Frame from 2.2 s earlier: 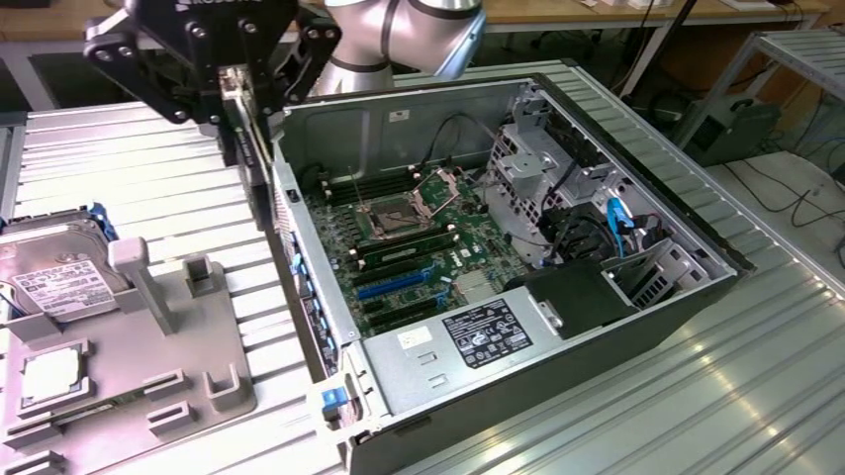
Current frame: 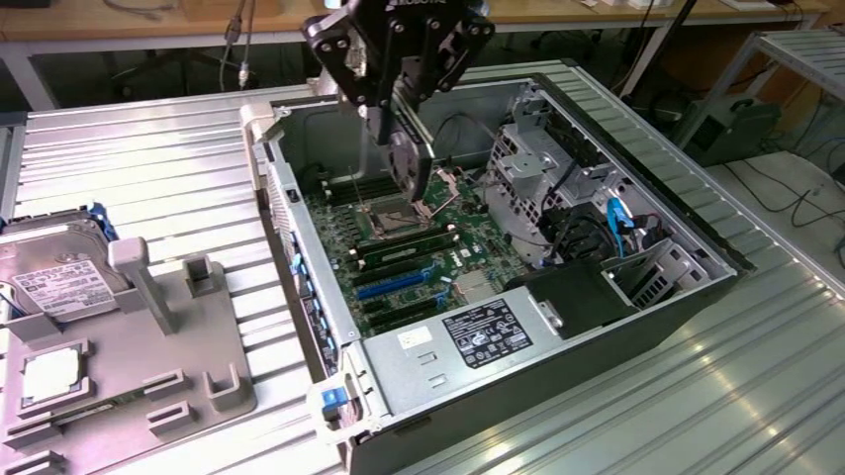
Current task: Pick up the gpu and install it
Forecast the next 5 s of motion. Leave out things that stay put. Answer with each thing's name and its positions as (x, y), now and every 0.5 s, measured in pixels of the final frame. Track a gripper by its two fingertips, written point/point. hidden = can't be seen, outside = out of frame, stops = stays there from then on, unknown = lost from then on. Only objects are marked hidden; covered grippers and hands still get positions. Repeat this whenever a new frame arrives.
graphics card with black fan: (396, 136) (423, 133) (450, 129) (463, 128) (467, 127) (470, 127) stops
gripper: (399, 133)/(378, 137) (425, 130)/(405, 134) (448, 126)/(430, 130) (477, 122)/(460, 126) stops

